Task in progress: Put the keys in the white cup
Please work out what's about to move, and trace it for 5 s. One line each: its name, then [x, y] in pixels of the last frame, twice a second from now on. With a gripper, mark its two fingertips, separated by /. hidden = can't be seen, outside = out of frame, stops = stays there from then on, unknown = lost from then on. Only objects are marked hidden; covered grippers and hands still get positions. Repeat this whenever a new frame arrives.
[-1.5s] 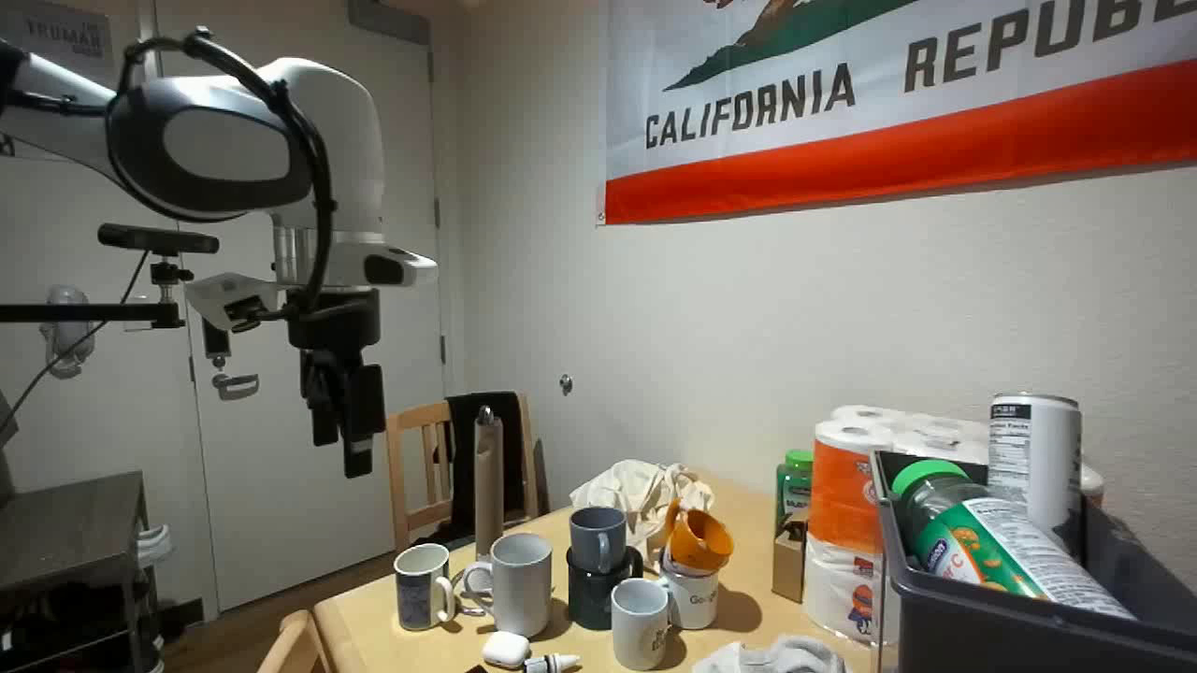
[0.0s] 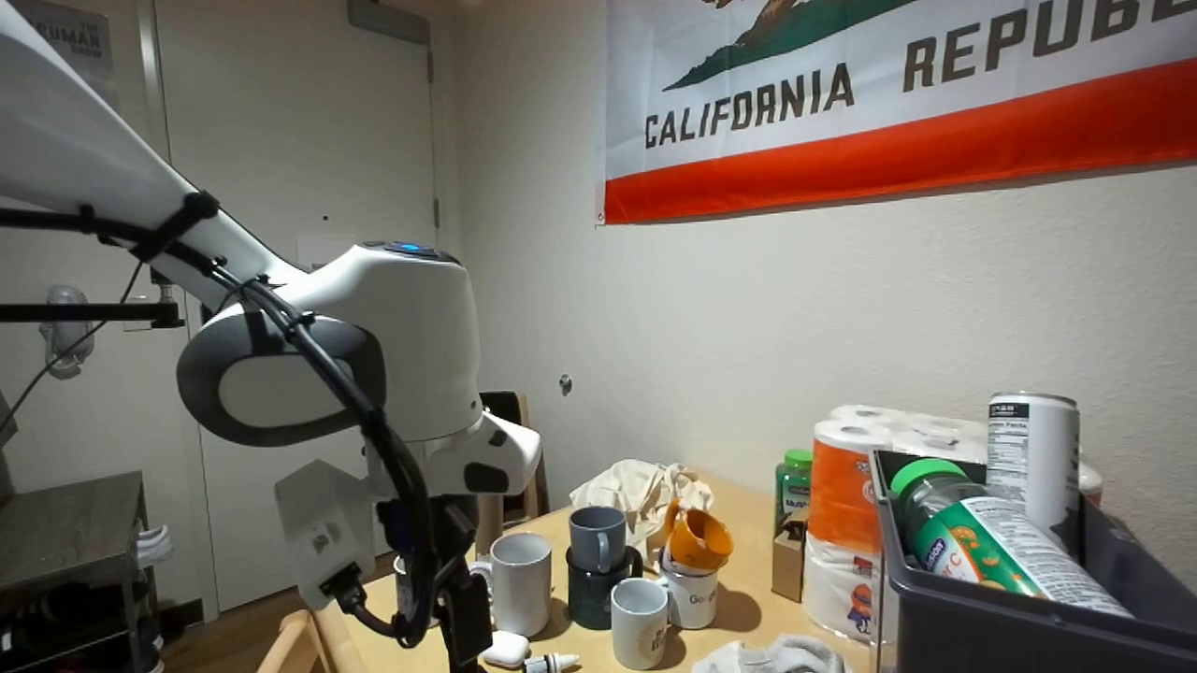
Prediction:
bunch of keys: hidden hidden hidden hidden hidden hidden hidden hidden hidden [557, 654] [544, 580]
gripper: [466, 671]/[428, 607] outside/[433, 628] outside outside outside outside outside outside outside [538, 593]/[538, 593] [544, 515]/[544, 515]

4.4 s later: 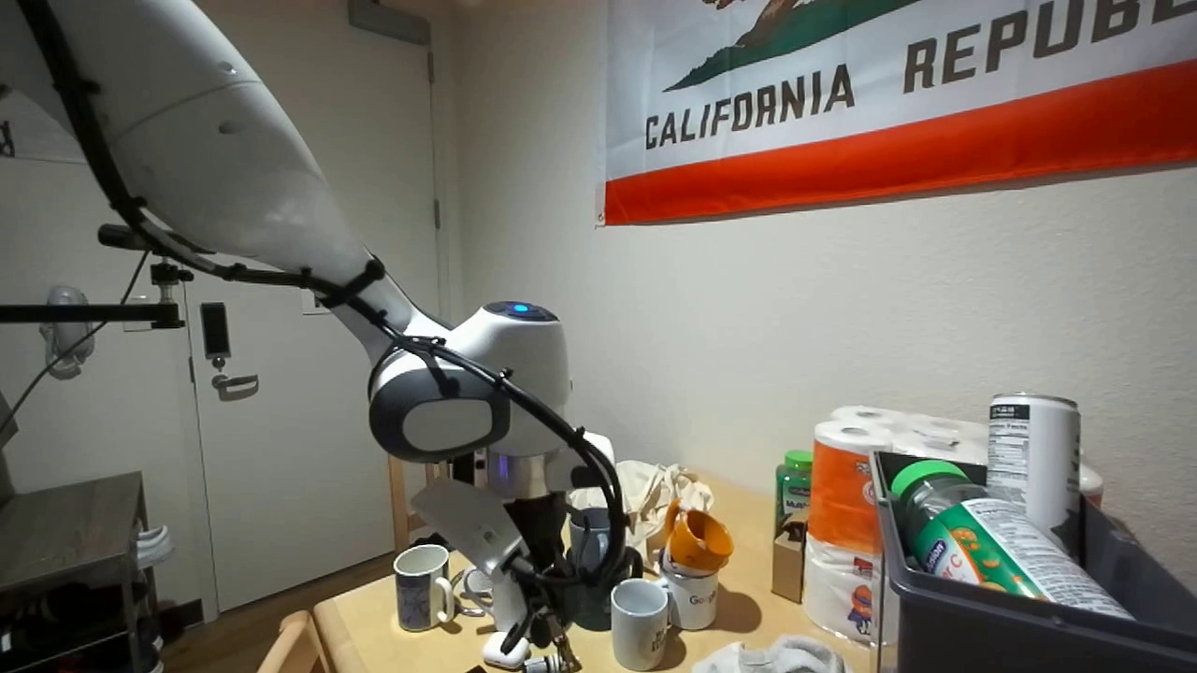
bunch of keys: [559, 669] [546, 594] [533, 520] [519, 504] [512, 507] [502, 531] [508, 546] [515, 559] [521, 565] [526, 570] hidden
gripper: [539, 612]/[539, 612] [544, 528]/[544, 528] [530, 470]/[530, 470] [520, 452]/[520, 452] [507, 455]/[507, 455] [495, 479]/[495, 479] [496, 503]/[496, 503] [509, 512]/[509, 512] [522, 522]/[522, 522] [530, 536]/[524, 534] [546, 541]/[513, 528]

